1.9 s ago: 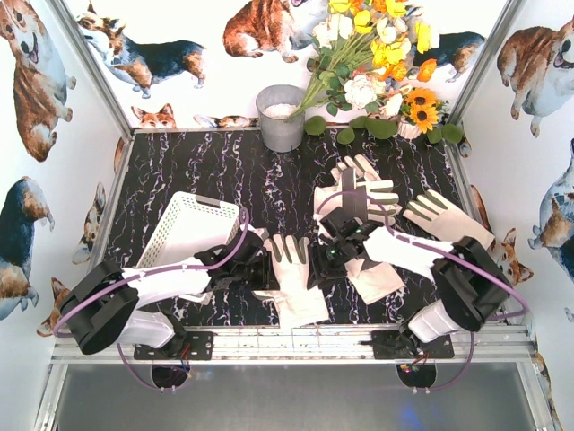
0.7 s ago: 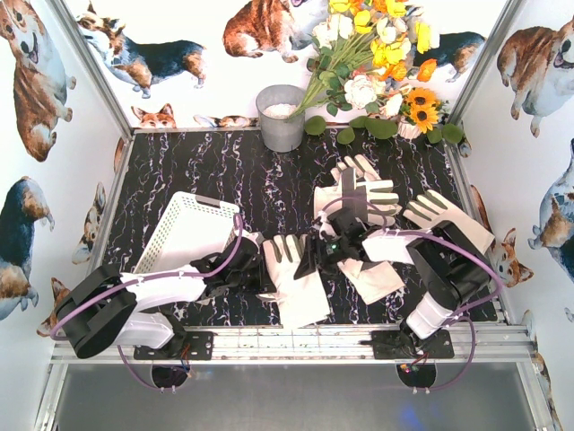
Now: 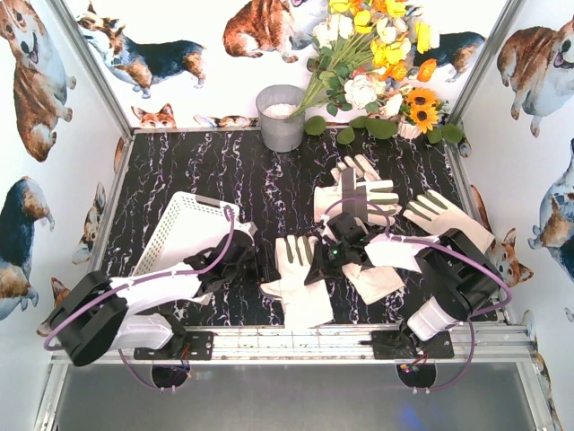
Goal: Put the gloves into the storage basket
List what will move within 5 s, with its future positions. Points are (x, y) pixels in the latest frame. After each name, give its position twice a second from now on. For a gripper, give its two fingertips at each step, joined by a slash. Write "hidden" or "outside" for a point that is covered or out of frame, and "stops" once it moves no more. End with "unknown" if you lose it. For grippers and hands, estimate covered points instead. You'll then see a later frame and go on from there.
white perforated storage basket: (188, 245) (188, 245) (188, 245) (188, 245) (188, 245) (188, 245) (188, 245) (194, 245) (219, 244) stops
cream glove with olive finger sides: (300, 282) (301, 282) (287, 271) (269, 256) (242, 243) (210, 243) (202, 245) (210, 241) (230, 234) (213, 243) (214, 245)
robot's left gripper: (265, 278)/(280, 276) (278, 258)/(287, 255) (287, 258)/(287, 258) (282, 235)/(282, 235) (226, 212)/(226, 212) (178, 213)/(178, 213) (175, 222)/(175, 222) (196, 221)/(196, 221) (210, 212)/(210, 212) (191, 218)/(191, 218) (197, 218)/(197, 218)
robot's right gripper: (307, 283)/(307, 283) (309, 284)/(309, 284) (309, 283)/(310, 283) (303, 264)/(304, 265) (251, 245)/(252, 245) (204, 243)/(205, 243) (206, 246)/(206, 246) (229, 239)/(230, 240) (244, 228)/(245, 228) (222, 243)/(222, 243) (222, 246)/(227, 247)

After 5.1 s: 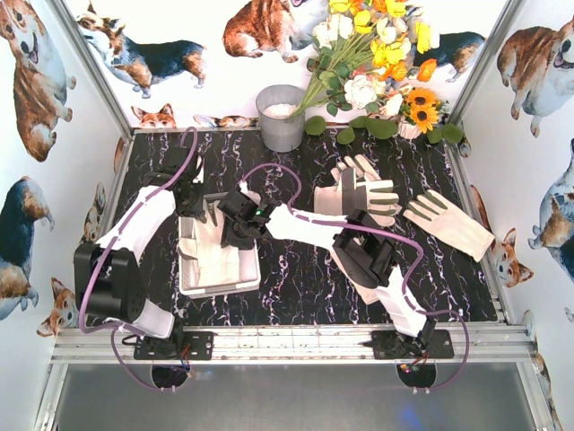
cream glove with olive finger sides: (214, 246) (217, 240) (223, 240) (230, 240) stops
cream glove with grey band: (363, 262) (363, 262) (363, 262) (363, 262) (363, 262) (363, 262) (363, 262) (363, 262) (363, 262) (358, 263) (345, 266)
robot's left gripper: (197, 215)/(197, 215) (202, 211)/(202, 211) (215, 210)/(215, 210) (226, 214)/(226, 214) (213, 200)/(227, 201) (229, 226)/(231, 226) (231, 230)/(234, 230) (207, 197)/(229, 197) (164, 221)/(197, 219) (167, 222)/(198, 220) (212, 211)/(234, 211)
robot's right gripper: (223, 246)/(233, 248) (233, 245)/(244, 246) (239, 225)/(254, 225) (261, 222)/(277, 222) (288, 222)/(307, 222) (313, 228)/(332, 229) (330, 230)/(350, 232) (359, 233)/(379, 239) (352, 254)/(370, 258) (351, 258)/(355, 259) (329, 259)/(330, 259)

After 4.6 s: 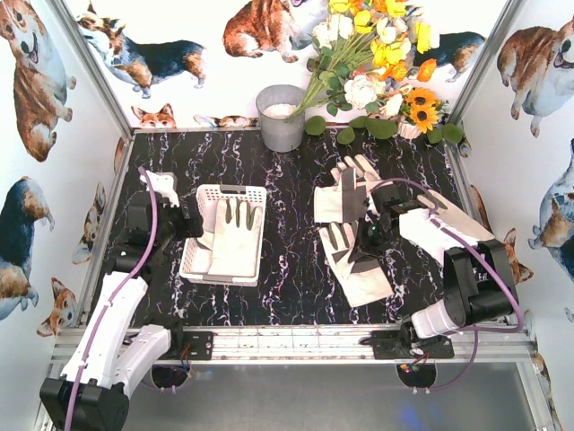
cream glove with grey band: (355, 264) (341, 266) (328, 268) (322, 269) (321, 269) (318, 269) (315, 268) (322, 266) (332, 265) stops
robot's left gripper: (175, 219)/(201, 218) (225, 207)/(247, 208) (256, 216)/(279, 217) (303, 244)/(328, 250) (310, 259)/(331, 262) (311, 265)/(320, 267) (313, 264)/(313, 264) (314, 257)/(314, 257) (310, 259)/(310, 259) (304, 269)/(304, 269) (299, 271)/(302, 271)
robot's right gripper: (350, 261)/(350, 261) (322, 261)/(322, 261) (308, 252)/(321, 257) (345, 257)/(360, 264) (341, 267)/(352, 273) (336, 265)/(343, 269) (331, 262)/(337, 266) (335, 262)/(335, 262) (356, 264)/(356, 264) stops

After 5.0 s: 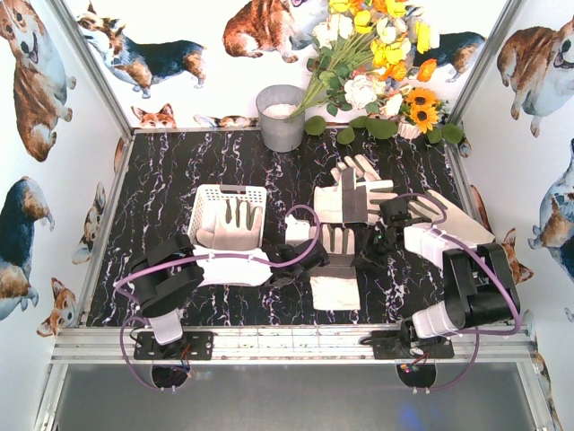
robot's left gripper: (299, 271)/(302, 271) (292, 271)/(305, 273) (312, 257)/(321, 259) (318, 271)/(323, 272) (311, 273)/(317, 274) (302, 239)/(322, 242) (239, 216)/(263, 213) (215, 235)/(240, 231) (208, 236)/(232, 230) (201, 234)/(226, 228) (199, 234)/(224, 227)
robot's right gripper: (353, 264)/(355, 266) (359, 260)/(368, 264) (355, 268)/(363, 271) (354, 273)/(362, 276) (346, 278)/(352, 280) (354, 245)/(366, 250) (371, 224)/(385, 234) (368, 224)/(378, 236) (407, 216)/(419, 227) (418, 217)/(435, 225) (416, 223)/(416, 223)

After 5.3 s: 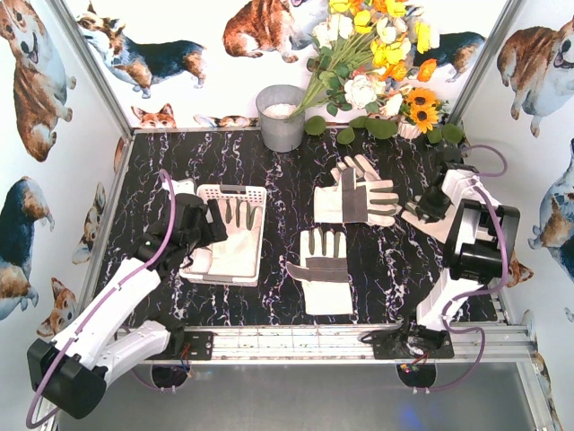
cream glove with olive finger sides: (448, 225) (450, 226) (451, 227) (433, 228) (380, 195) (330, 201) (296, 216) (294, 227) (293, 230) (277, 219) (278, 219)
robot's left gripper: (199, 233)/(224, 227) (198, 225)/(223, 220) (200, 218)/(225, 211) (197, 222)/(222, 215) (213, 215)/(234, 214) (244, 224)/(261, 228) (277, 201)/(295, 213) (291, 199)/(304, 211) (287, 206)/(287, 206) (267, 208)/(267, 208) (269, 206)/(269, 206)
robot's right gripper: (422, 219)/(426, 221) (444, 219)/(466, 232) (437, 225)/(450, 233) (431, 230)/(432, 230) (392, 202)/(393, 203) (323, 201)/(323, 201) (301, 221)/(301, 221) (302, 233)/(302, 233) (304, 231)/(305, 234) (311, 216)/(319, 227) (323, 222)/(339, 223)

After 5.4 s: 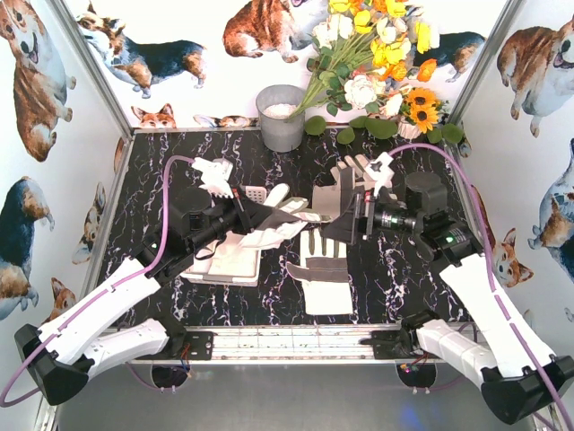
cream glove with olive finger sides: (279, 219) (286, 220) (295, 220) (306, 220) (313, 217) (314, 213) (318, 209) (321, 208) (326, 205) (324, 208) (296, 224)
robot's left gripper: (272, 209)/(272, 209) (282, 216)/(282, 216) (285, 215)/(285, 215) (272, 220)/(297, 226) (295, 226)/(317, 241) (308, 231)/(322, 243) (317, 237)/(332, 247) (322, 225)/(341, 233) (328, 224)/(342, 229) (328, 232)/(328, 232) (299, 221)/(299, 221)
robot's right gripper: (321, 231)/(336, 224) (310, 228)/(326, 219) (317, 219)/(318, 219) (320, 218)/(320, 218) (316, 222)/(316, 222) (317, 215)/(318, 215) (320, 208)/(320, 208) (322, 206)/(322, 206) (326, 201)/(326, 201) (325, 203)/(333, 209) (329, 197)/(346, 202)

